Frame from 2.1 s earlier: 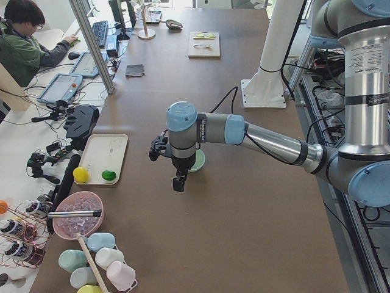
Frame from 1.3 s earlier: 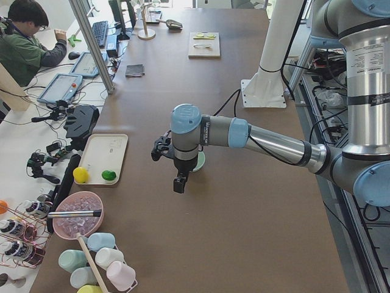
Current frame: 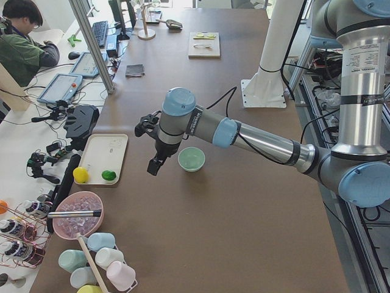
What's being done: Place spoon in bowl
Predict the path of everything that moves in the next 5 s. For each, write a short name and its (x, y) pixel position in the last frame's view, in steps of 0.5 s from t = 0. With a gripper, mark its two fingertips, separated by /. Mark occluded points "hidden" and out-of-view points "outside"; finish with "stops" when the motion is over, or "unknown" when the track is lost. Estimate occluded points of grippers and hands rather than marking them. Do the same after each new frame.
green bowl: (191, 160) hidden hidden hidden hidden hidden hidden hidden hidden (195, 88) (196, 89)
robot's left gripper: (154, 174)/(168, 158) (151, 171)/(163, 154) (168, 174)/(176, 157) (178, 180)/(183, 163) (186, 174)/(190, 161) (188, 166)/(189, 164) (183, 145)/(183, 144) (179, 117)/(179, 116) (188, 96)/(188, 96) (193, 97)/(193, 96) (191, 94)/(192, 84)
robot's right gripper: (199, 1)/outside (194, 7)/(194, 2) (193, 21)/(193, 15) (193, 24)/(193, 18) stops

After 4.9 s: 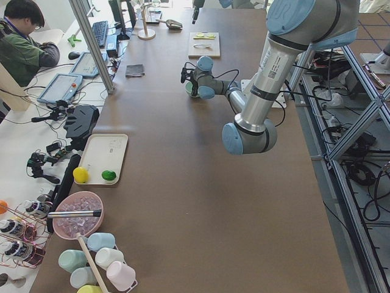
white spoon: (203, 46) (203, 46) (203, 46) (203, 46) (203, 46) (203, 46) (203, 46) (204, 46) (201, 52) (197, 59) (195, 69)
robot's left gripper: (192, 95)/(193, 87) (182, 101)/(184, 87) (168, 141)/(175, 125) (159, 181)/(170, 164) (160, 185)/(171, 167) stops
robot's right gripper: (192, 24)/(193, 18) (193, 24)/(193, 19) (194, 26)/(194, 21) (197, 36)/(198, 29) (201, 43)/(201, 37) (201, 46)/(202, 41) (199, 48)/(200, 44) (199, 47)/(199, 46) (196, 49)/(197, 48) (190, 56)/(190, 55) (191, 70)/(192, 69)

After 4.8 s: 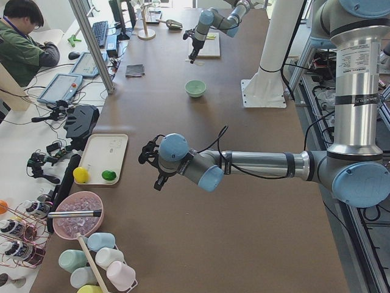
white spoon: (196, 62) (195, 78) (194, 82) (193, 84) stops
robot's left gripper: (160, 185)/(171, 167) (160, 185)/(171, 166) (160, 185)/(171, 166) (160, 185)/(171, 167) (162, 190)/(172, 171) (162, 194)/(172, 175) (165, 202)/(176, 182) (171, 221)/(183, 200) (177, 219)/(185, 197) (180, 212)/(188, 190) (181, 205)/(189, 183)
robot's right gripper: (191, 63)/(191, 62) (190, 79)/(191, 78) (189, 83)/(191, 82) (186, 79)/(192, 73) (182, 59)/(185, 52) (183, 37)/(183, 29) (192, 17)/(190, 11) (196, 9)/(195, 3) (205, 4)/outside stops

